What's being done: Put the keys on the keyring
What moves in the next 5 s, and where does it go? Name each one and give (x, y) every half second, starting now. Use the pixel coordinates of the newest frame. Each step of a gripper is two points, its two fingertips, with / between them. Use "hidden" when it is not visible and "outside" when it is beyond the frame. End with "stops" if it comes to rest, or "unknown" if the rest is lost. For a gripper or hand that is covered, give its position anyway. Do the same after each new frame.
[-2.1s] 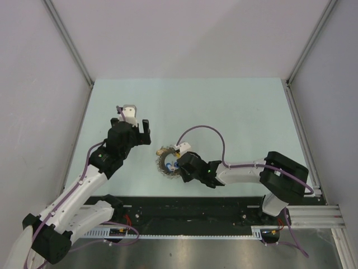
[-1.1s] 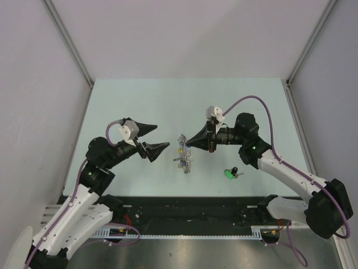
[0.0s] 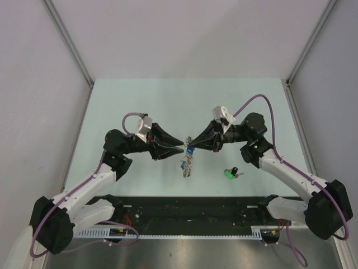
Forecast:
large metal keyring with clips and tags: (188, 157) (184, 158) (184, 158) (185, 160) (187, 159) (186, 158) (185, 159) (185, 158) (185, 158) (187, 159) (180, 159)
robot's left gripper: (184, 144)/(184, 150) (186, 145)/(186, 149) (185, 144)/(185, 149) (183, 142)/(183, 147) (183, 141)/(183, 146) (185, 146)/(185, 148) (185, 144)/(185, 146) (185, 143)/(185, 146) (185, 145)/(185, 146) (184, 146)/(184, 146) (176, 145)/(176, 145)
robot's right gripper: (188, 144)/(188, 144) (187, 144)/(187, 144) (187, 144)/(187, 144) (187, 144)/(187, 144) (187, 145)/(187, 145) (187, 145)/(187, 145) (186, 145)/(186, 145) (186, 145)/(186, 145) (186, 145)/(186, 145) (188, 148)/(188, 137) (202, 145)/(212, 136)

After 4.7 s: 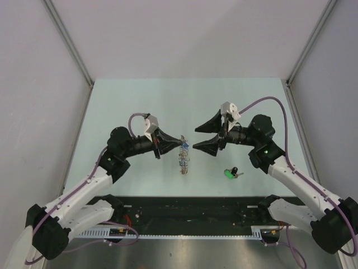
large metal keyring with clips and tags: (184, 155) (177, 161) (177, 163) (176, 164) stops
key with green tag: (229, 174) (229, 174) (229, 174) (229, 174) (226, 172) (221, 170) (221, 170) (219, 169) (222, 164) (228, 154) (225, 163)
robot's left gripper: (182, 142)/(182, 142) (174, 149)/(174, 149) (173, 158)/(173, 158) (174, 157)/(174, 157) stops
robot's right gripper: (193, 145)/(195, 129) (212, 150)/(226, 146) (226, 168)/(241, 171) (225, 169)/(239, 174) (223, 171)/(228, 173) (213, 162)/(218, 163) (222, 165)/(225, 165) (221, 166)/(222, 166) (219, 167)/(219, 167) (229, 150)/(229, 150) (226, 161)/(226, 161)

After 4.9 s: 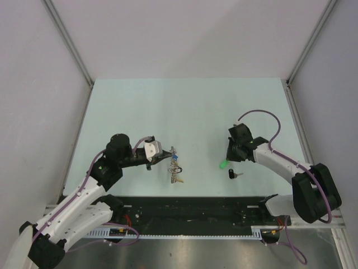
key with green tag: (225, 163) (217, 166) (208, 169) (201, 171) (202, 166) stops
key with black tag: (234, 174) (234, 174) (234, 174) (234, 174) (234, 174) (234, 174) (234, 174) (234, 174) (234, 174) (232, 174) (220, 168)
robot's right gripper: (228, 159)/(228, 159) (206, 164)/(210, 165) (210, 165)/(219, 166) (193, 173)/(202, 173) (201, 153)/(208, 153) (201, 158)/(207, 157) (209, 168)/(214, 167) (226, 168)/(231, 169) (235, 176)/(238, 178) (234, 176)/(234, 176) (227, 157)/(227, 157)

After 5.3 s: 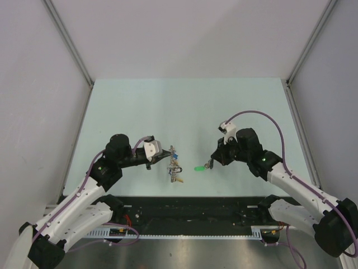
large metal keyring with clips and tags: (175, 165) (175, 166) (179, 170) (180, 170) (181, 169) (181, 168) (180, 166) (179, 165) stops
key with black tag: (212, 162) (202, 158) (194, 160) (185, 164) (186, 161) (187, 160) (202, 158) (220, 162) (220, 154) (218, 151) (218, 151)
robot's left gripper: (171, 154)/(171, 154) (173, 155)/(173, 155) (178, 159)/(178, 159) (179, 160)/(179, 160) (179, 159)/(179, 159) (178, 156)/(178, 156) (177, 151)/(177, 151) (176, 150)/(176, 150) stops
robot's right gripper: (212, 156)/(212, 156) (200, 153)/(200, 153) (192, 156)/(192, 156) (183, 162)/(183, 162) (185, 156)/(185, 156) (185, 156)/(185, 156) (208, 150)/(208, 150) (221, 158)/(221, 158) (217, 147)/(217, 147) (213, 146)/(215, 145) (206, 136)/(212, 132)

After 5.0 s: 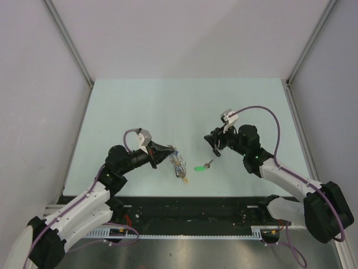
robot's left gripper: (174, 149)/(174, 149) (174, 150)/(174, 150) (174, 150)/(174, 150) (174, 150)/(174, 150) (171, 149)/(172, 151) (162, 138)/(168, 146) (170, 146)/(174, 154) (173, 149)/(174, 152) (174, 151)/(175, 154) (175, 153)/(175, 153) (179, 154)/(179, 154)
robot's right gripper: (204, 137)/(211, 132) (185, 151)/(186, 145) (175, 153)/(177, 148) (175, 150)/(176, 147) (175, 148)/(175, 148) (176, 146)/(176, 146) (176, 148)/(176, 148) (176, 150)/(176, 150) (176, 151)/(176, 151) (176, 152)/(176, 149) (197, 129)/(206, 120)

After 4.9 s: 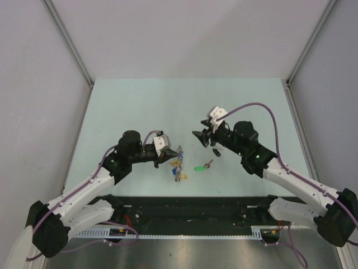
robot's right gripper: (193, 132)/(200, 122) (210, 136)/(218, 132) (214, 146)/(218, 145) (212, 148)/(214, 147) (210, 147)/(213, 146) (215, 148)/(218, 147) (214, 146)/(216, 145) (214, 147)/(216, 147) (213, 148)/(215, 147) (213, 147)/(213, 147) (207, 143)/(207, 143)

